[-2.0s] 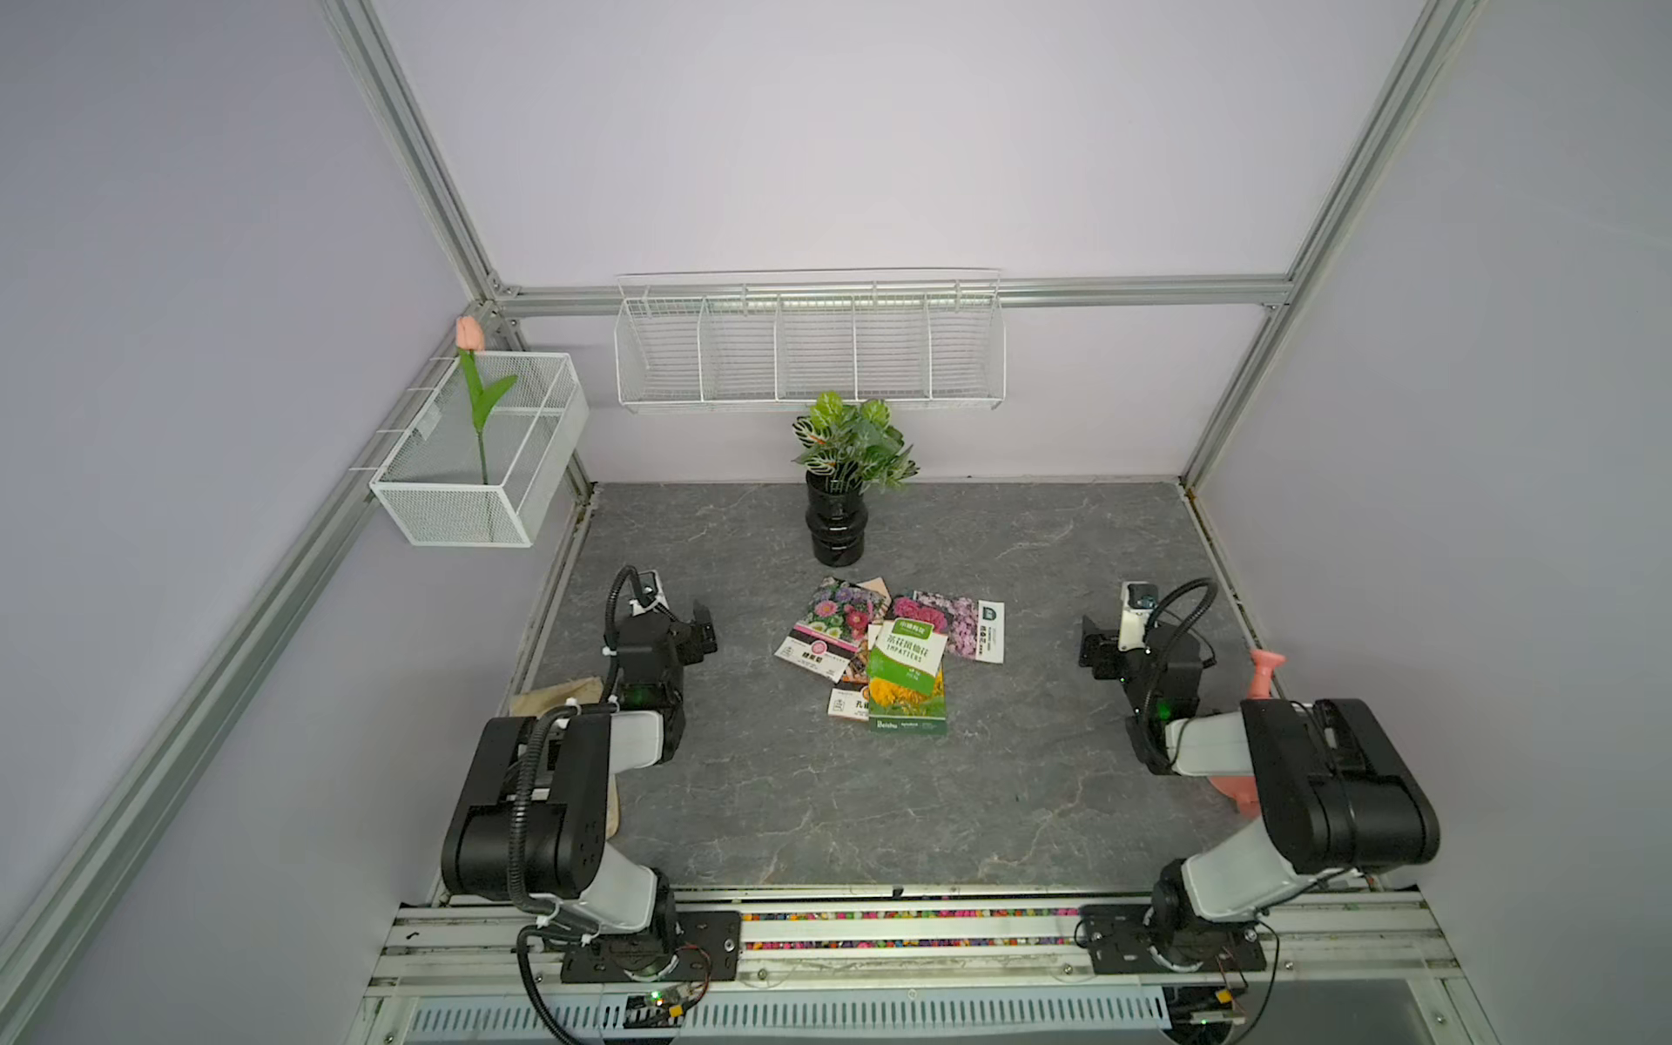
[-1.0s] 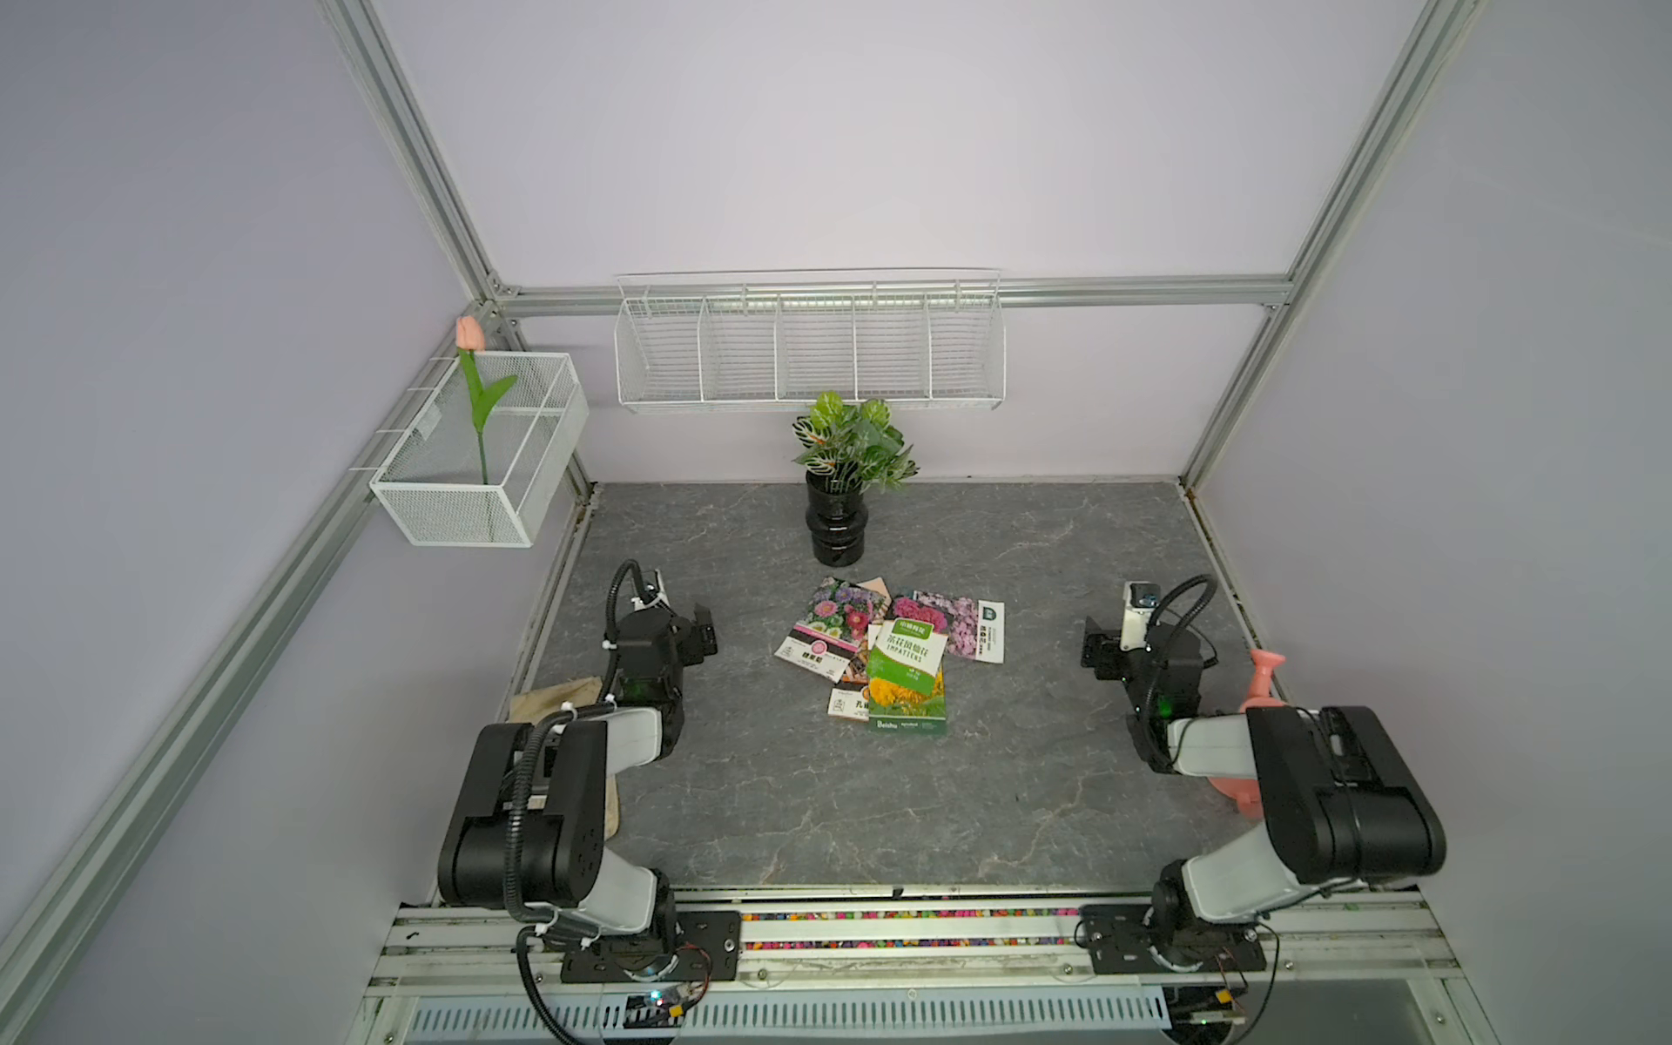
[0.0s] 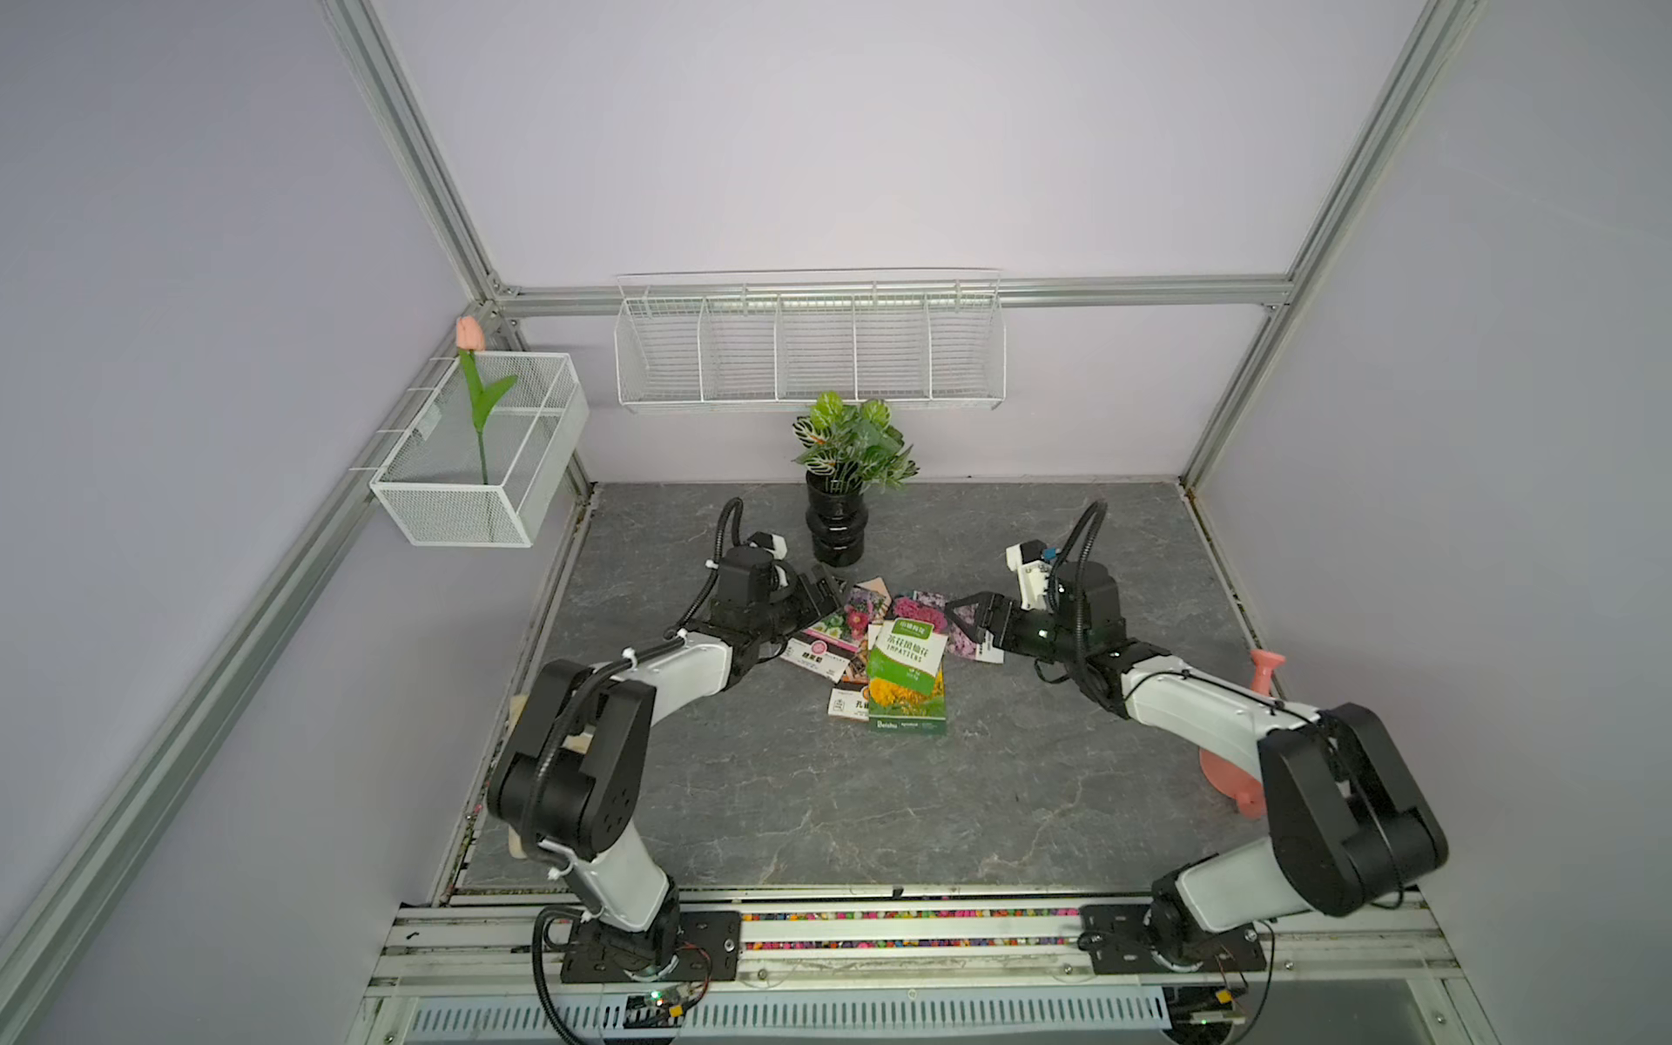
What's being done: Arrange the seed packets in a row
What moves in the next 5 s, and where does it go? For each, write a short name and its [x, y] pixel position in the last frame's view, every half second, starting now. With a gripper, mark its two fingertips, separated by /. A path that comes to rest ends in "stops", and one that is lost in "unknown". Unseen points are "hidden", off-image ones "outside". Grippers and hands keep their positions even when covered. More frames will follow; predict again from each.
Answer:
green and white seed packet with pink flowers: [907, 645] [907, 645] [908, 641] [911, 637] [916, 629] [917, 623] [921, 618] [922, 617] [925, 619] [927, 590] [867, 665]
robot's left gripper: [811, 606]/[851, 580] [861, 624]/[892, 601] [887, 636]/[910, 619] [895, 629]/[906, 621] [907, 617]/[909, 616] [910, 611]/[912, 609] [915, 604]/[916, 603] [913, 606]/[915, 605] [889, 609]/[915, 593] [806, 591]/[851, 563] [790, 617]/[836, 601]
robot's right gripper: [946, 607]/[979, 617] [924, 622]/[958, 646] [909, 608]/[933, 627] [919, 614]/[932, 623] [928, 589]/[942, 600] [928, 579]/[933, 585] [926, 591]/[932, 598] [936, 591]/[942, 598] [942, 594]/[943, 595] [943, 559]/[945, 560] [887, 636]/[889, 637]

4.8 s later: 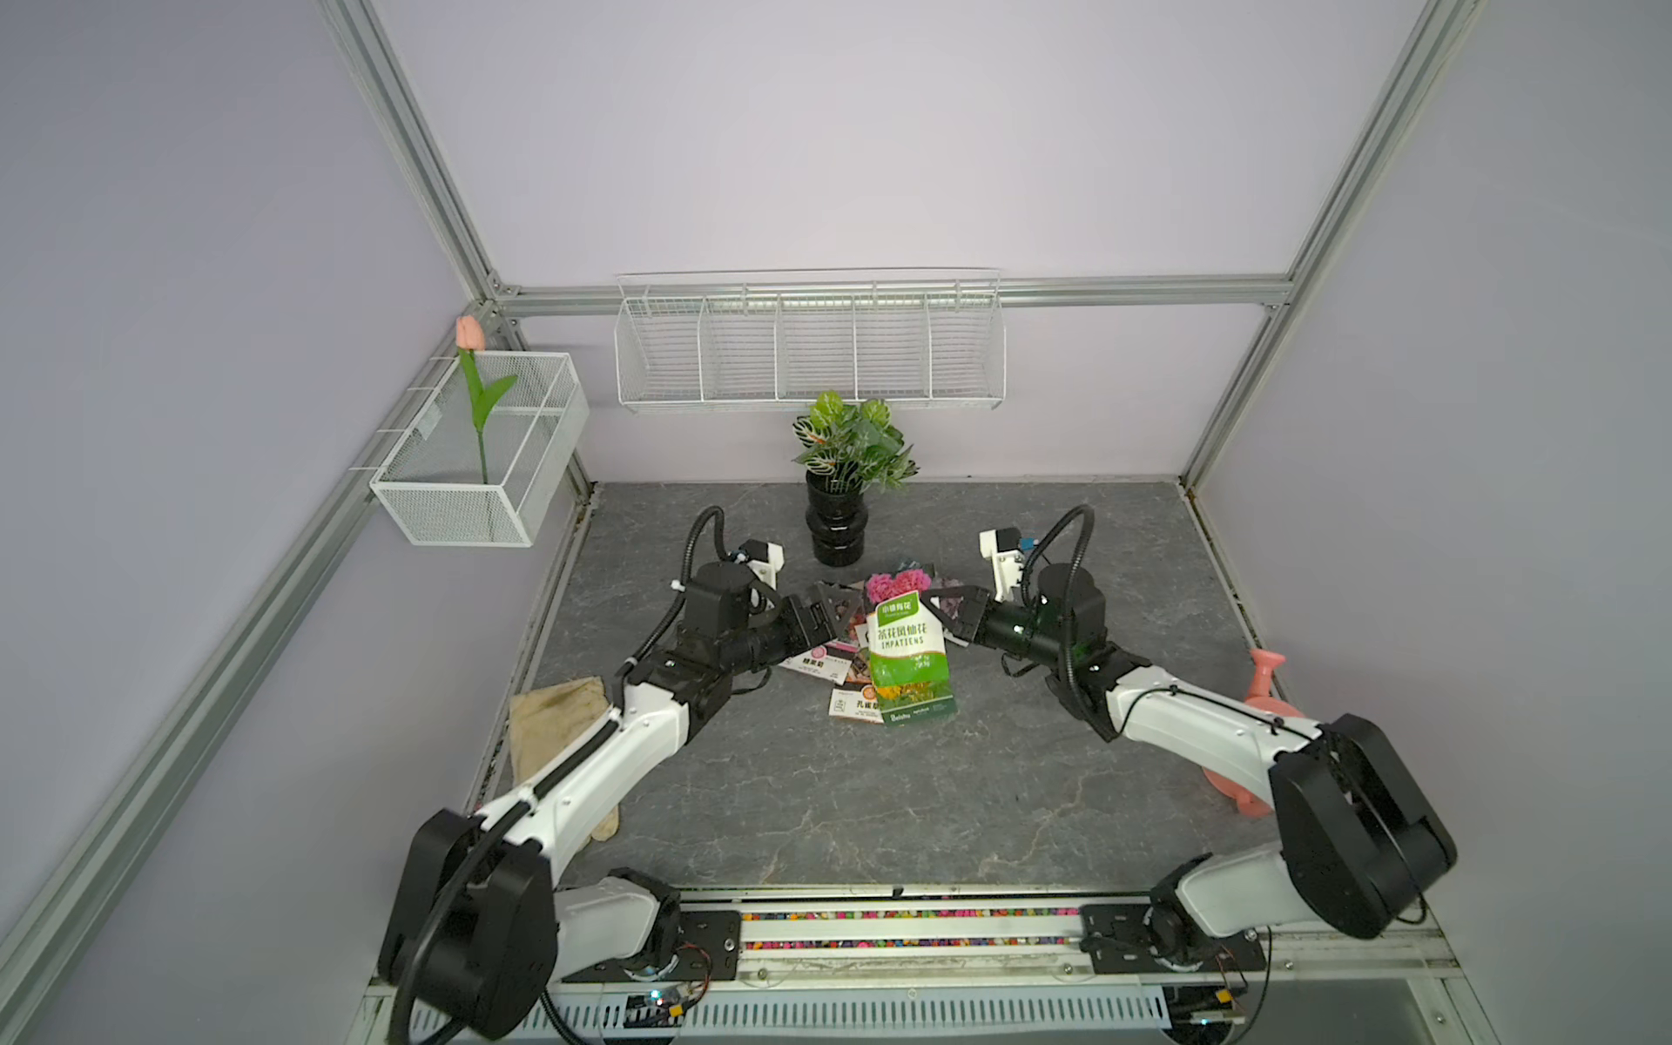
green and white seed packet with pink flowers: [904, 630] [812, 718] [726, 723] [713, 727] [718, 731] stops
green seed packet with yellow marigold: [904, 669] [904, 669] [904, 669] [904, 669] [904, 669] [904, 669] [907, 664] [920, 638] [926, 622] stops
seed packet with orange marigolds and white label: [875, 671] [875, 671] [875, 671] [875, 671] [875, 671] [875, 671] [875, 671] hidden hidden hidden [939, 638]
seed packet with purple flowers: [935, 601] [935, 601] [935, 601] [935, 601] [935, 601] [935, 601] [938, 597] [954, 580] [960, 567] stops
yellow-orange striped seed packet: [873, 624] [873, 624] [873, 624] [873, 624] [873, 624] [873, 624] [877, 619] [896, 591] stops
robot's left gripper: [811, 621]/[854, 600] [731, 646]/[781, 625] [674, 669]/[734, 638] [650, 686]/[715, 652] [682, 694]/[741, 660] [784, 692]/[834, 661] [833, 680]/[877, 653] [888, 634]/[916, 613] [891, 631]/[913, 616] [910, 618]/[912, 616] [910, 617]/[912, 615]
robot's right gripper: [920, 595]/[922, 595] [827, 683]/[829, 684] [731, 682]/[733, 684] [730, 692]/[741, 702] [766, 682]/[793, 701] [904, 613]/[943, 633] [922, 631]/[957, 649] [915, 637]/[943, 652] [956, 626]/[958, 627] [969, 628]/[971, 629] [956, 618]/[975, 633]

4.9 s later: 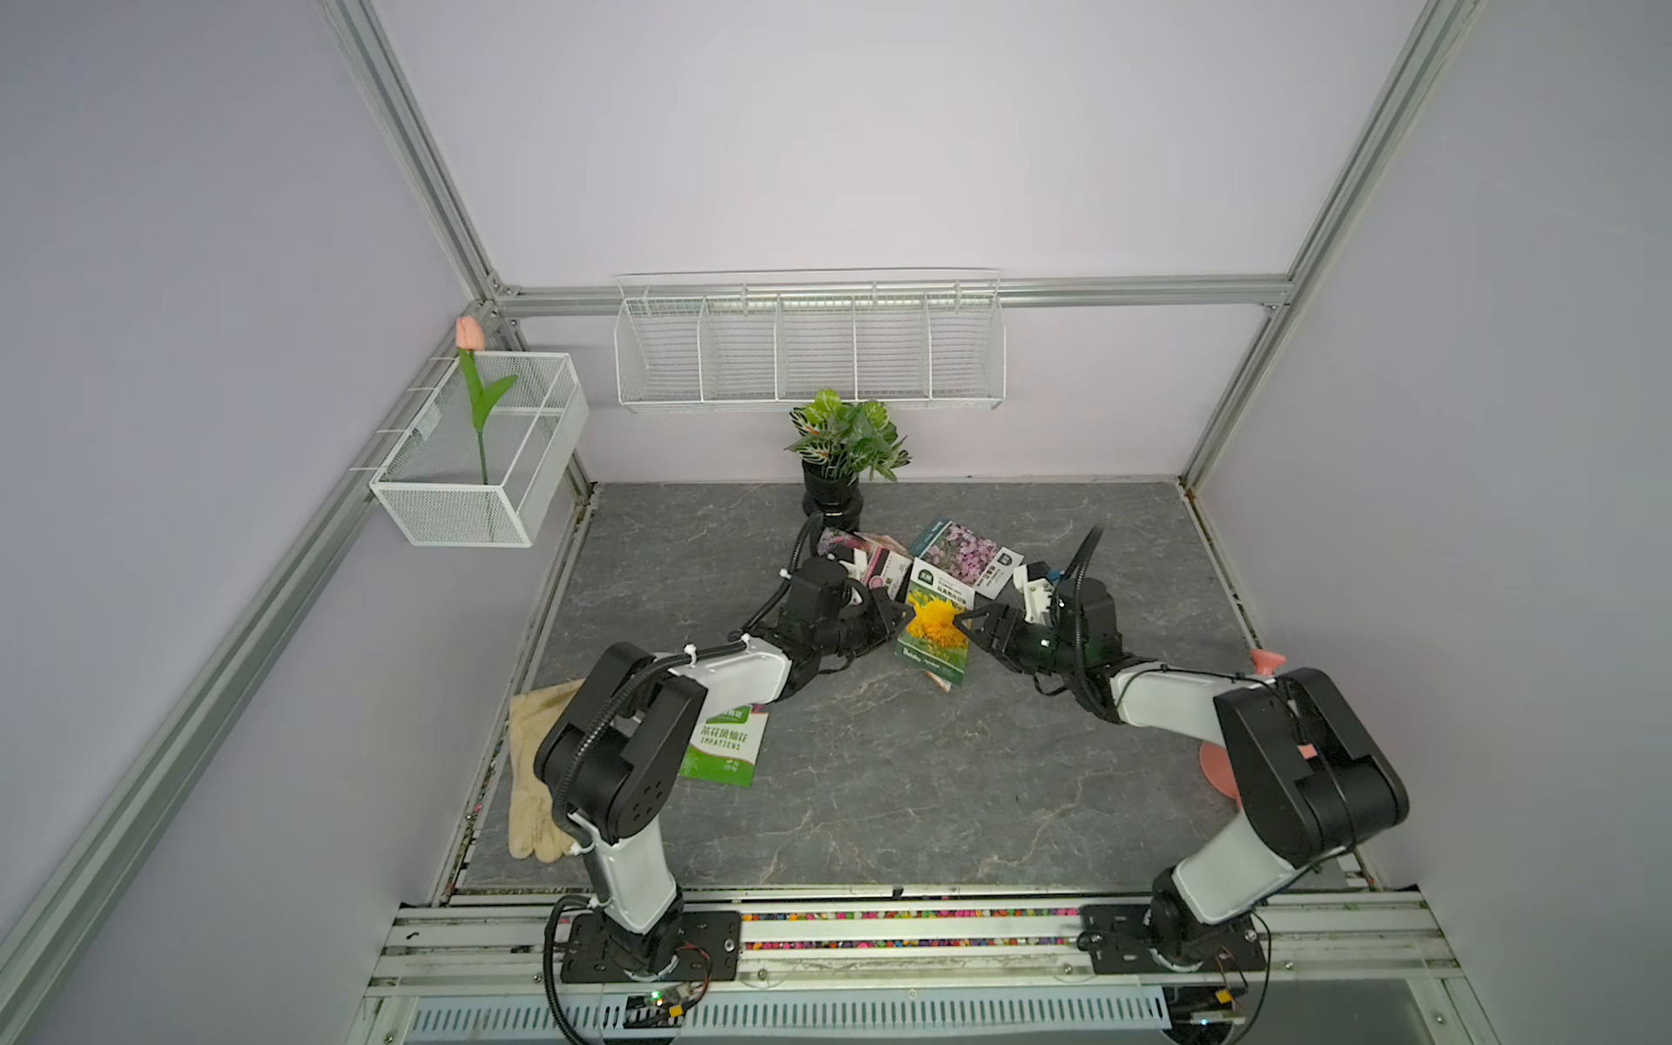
green seed packet with yellow marigold: [938, 624] [945, 624] [952, 624] [968, 623] [959, 646] [879, 702] [829, 717] [803, 716] stops
robot's left gripper: [911, 614]/[913, 613] [912, 615]/[914, 614] [921, 618]/[923, 618] [893, 626]/[929, 614] [829, 615]/[878, 601] [757, 635]/[818, 611] [722, 649]/[783, 618] stops
robot's right gripper: [954, 619]/[973, 633] [960, 613]/[977, 631] [957, 608]/[960, 617] [975, 603]/[976, 605] [972, 626]/[974, 626] [883, 691]/[884, 692] [823, 695]/[825, 696] [807, 696]/[809, 697] [805, 694]/[807, 695] [799, 698]/[813, 707] [796, 703]/[818, 716]

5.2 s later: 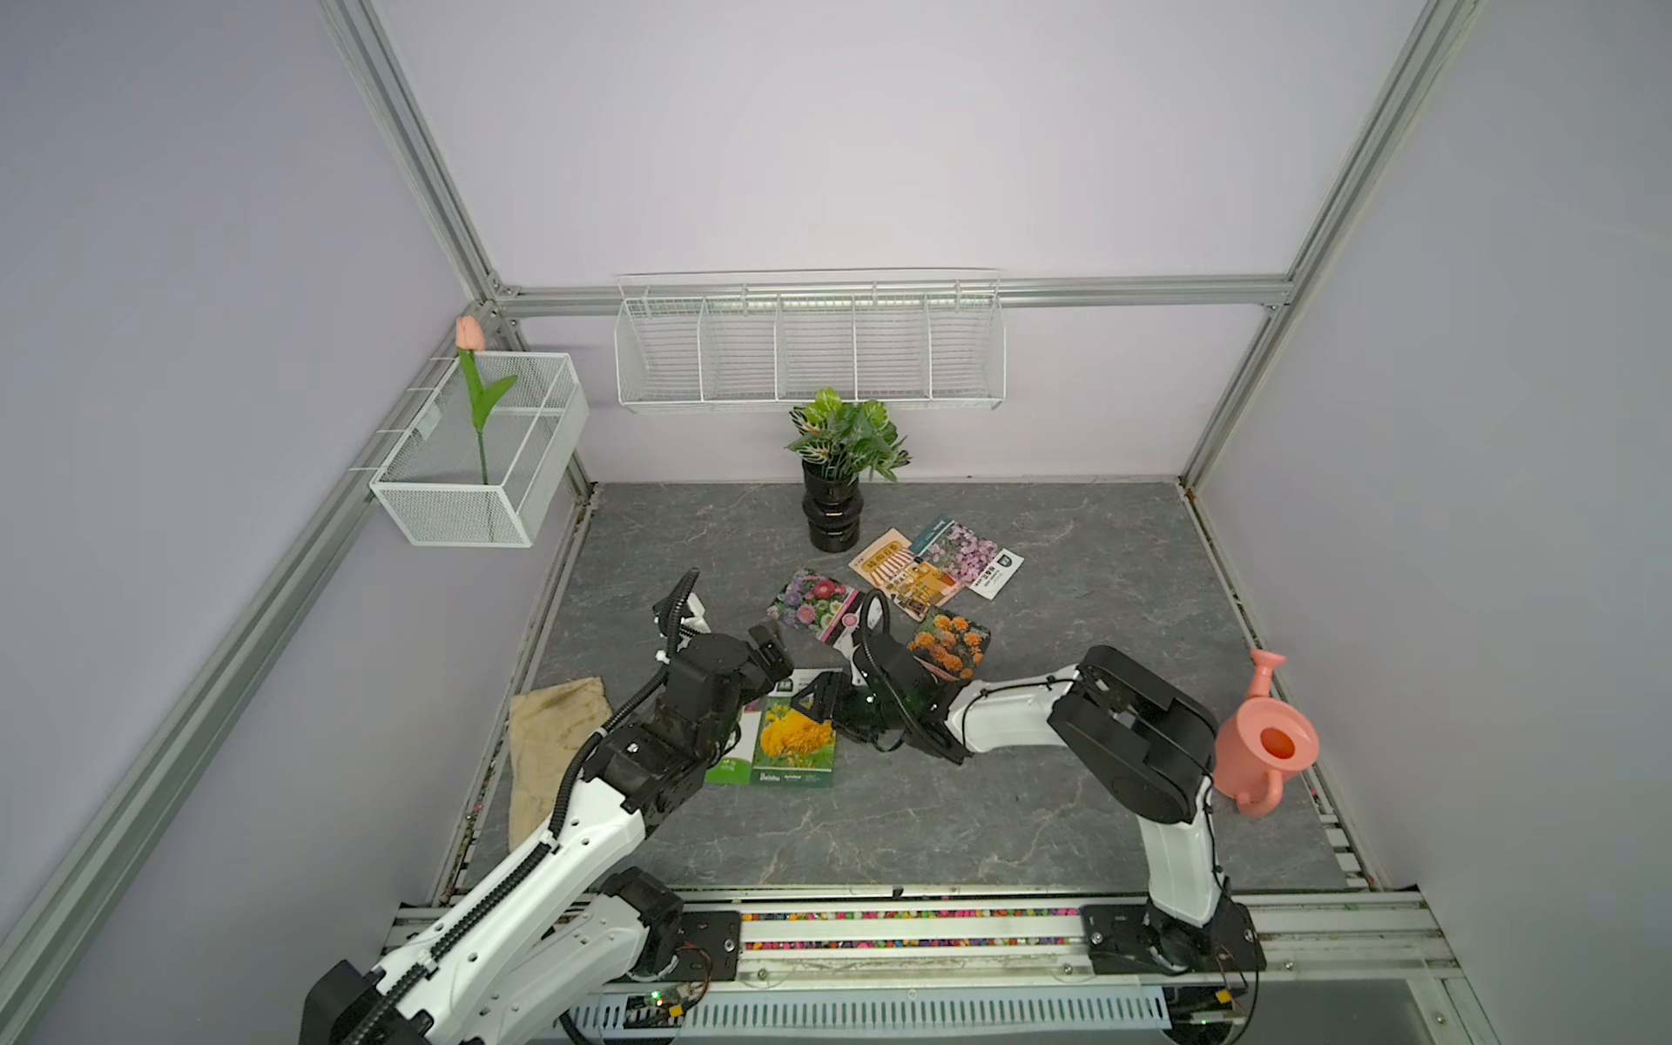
seed packet with orange marigolds and white label: [943, 658] [943, 658] [941, 662] [938, 665] [938, 666] [941, 653] [951, 641] [960, 638] [949, 659] [918, 708] [893, 736]
robot's left gripper: [712, 657]/[772, 624] [715, 658]/[775, 625] [786, 643]/[843, 624] [881, 622]/[928, 619] [901, 641]/[938, 639] [930, 644]/[933, 644] [947, 625]/[949, 625] [952, 624]/[953, 624] [895, 622]/[936, 616] [809, 631]/[863, 622] [779, 633]/[836, 619]
robot's right gripper: [792, 701]/[819, 715] [799, 699]/[841, 713] [940, 646]/[981, 667] [960, 652]/[989, 677] [950, 641]/[971, 665] [961, 640]/[979, 665] [973, 631]/[982, 656] [978, 617]/[979, 624] [984, 624]/[984, 626] [925, 691]/[927, 692] [903, 717]/[905, 718]

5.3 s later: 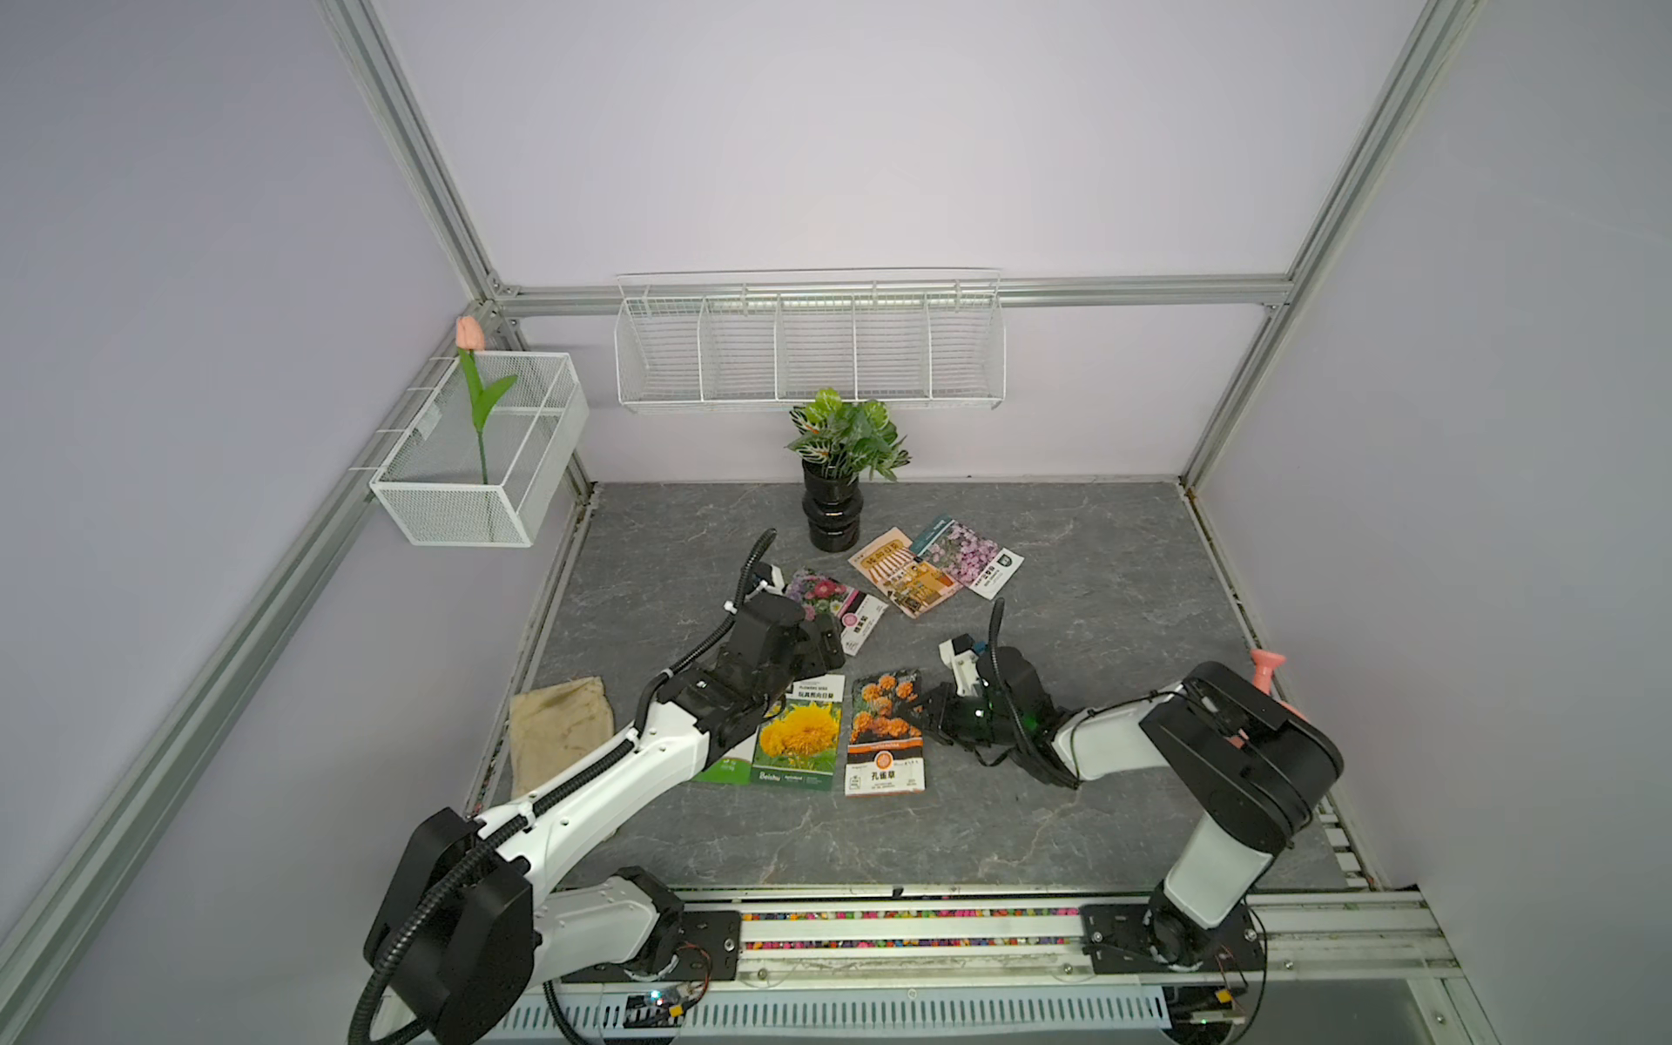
seed packet with multicoloured flowers: [831, 611] [831, 611] [831, 611] [831, 611] [831, 611] [833, 610] [836, 609] [874, 600] [920, 577] [922, 589] [926, 648]
robot's left gripper: [777, 636]/[835, 622] [776, 636]/[834, 622] [775, 638]/[833, 624] [771, 639]/[833, 624] [746, 600]/[797, 571] [775, 586]/[814, 558] [803, 589]/[828, 566] [833, 594]/[869, 567] [873, 593]/[904, 570] [905, 554]/[906, 553] [923, 608]/[924, 608]
robot's right gripper: [897, 711]/[899, 712] [887, 706]/[898, 713] [876, 702]/[899, 716] [885, 700]/[932, 714] [873, 605]/[911, 623] [849, 595]/[878, 614] [862, 609]/[864, 610] [899, 593]/[900, 595] [933, 584]/[934, 585] [927, 601]/[944, 611] [991, 624]/[1015, 631]

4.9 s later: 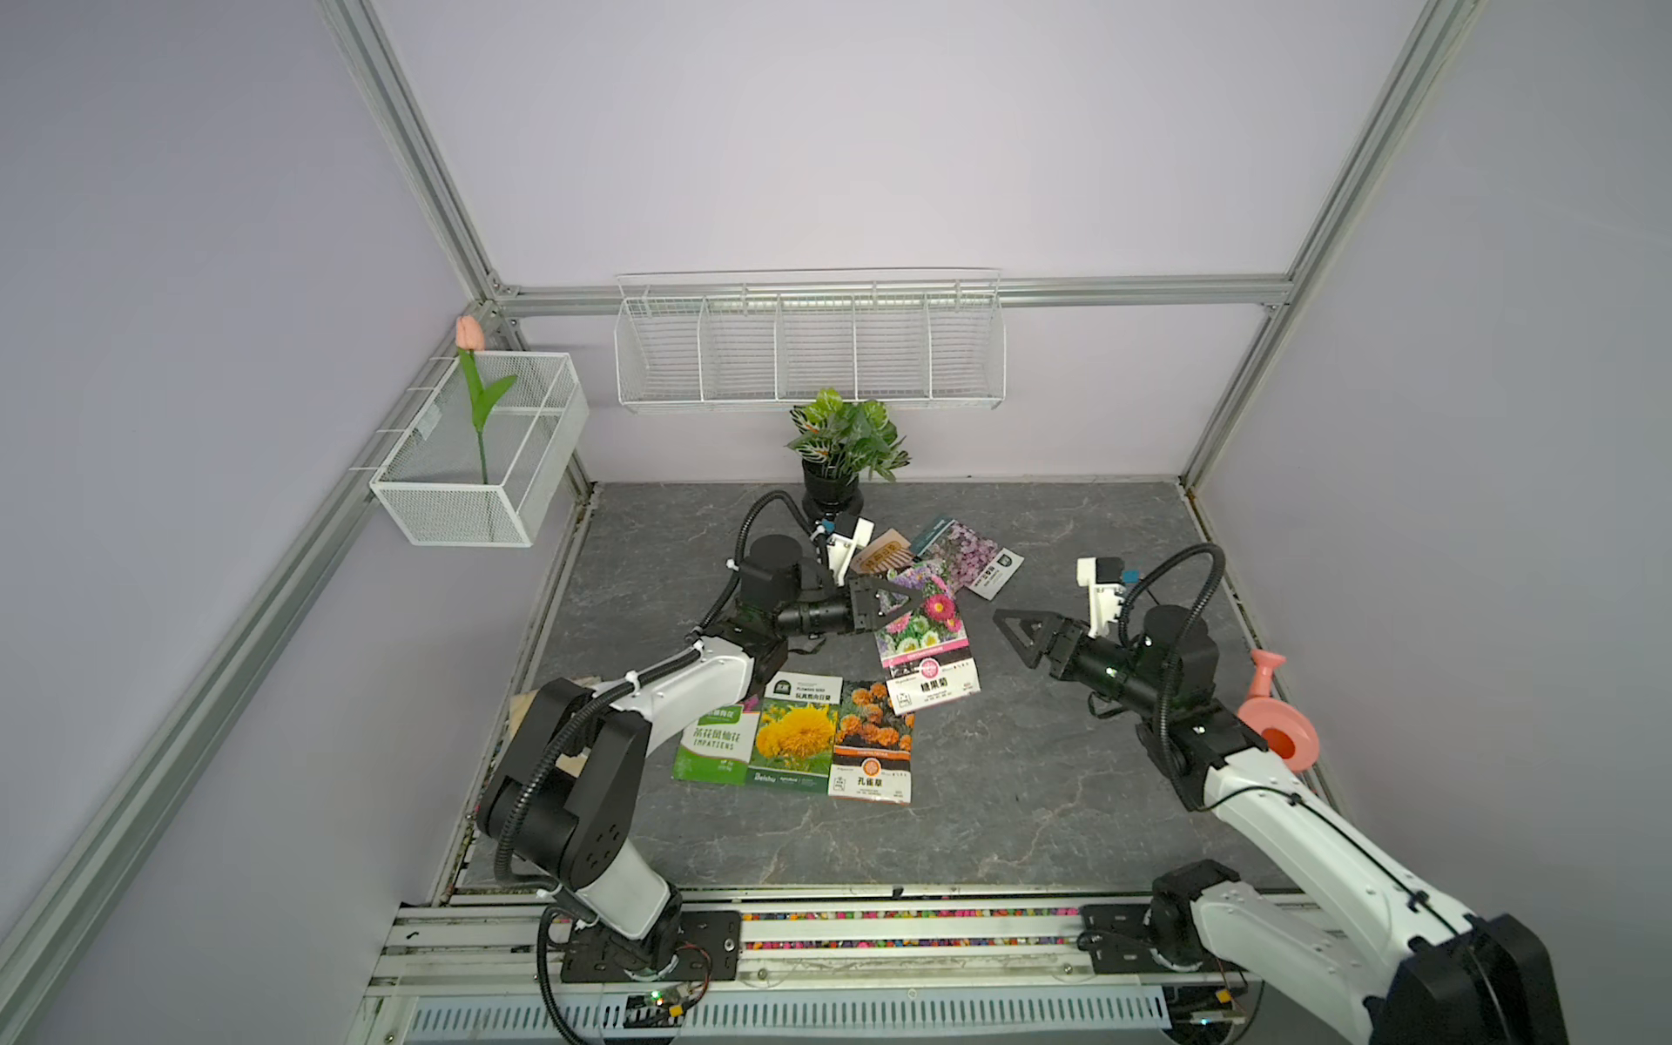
seed packet with multicoloured flowers: [922, 645] [948, 666] [959, 666] [974, 694] [967, 724] [956, 731] stops
robot's left gripper: [919, 600]/[920, 599] [948, 623]/[949, 623] [952, 614]/[964, 603] [865, 601]/[906, 579] [843, 614]/[889, 592] [842, 614]/[888, 592] [842, 614]/[888, 592] [842, 616]/[889, 594] [870, 578]/[913, 556] [910, 557]/[947, 536] [918, 565]/[954, 543]
robot's right gripper: [994, 614]/[1020, 621] [973, 661]/[984, 669] [978, 676]/[979, 676] [994, 716]/[996, 717] [985, 744]/[987, 746] [974, 752]/[976, 753] [962, 741]/[985, 758] [987, 684]/[1031, 706] [974, 572]/[1015, 594] [977, 513]/[1016, 530] [963, 523]/[996, 538]

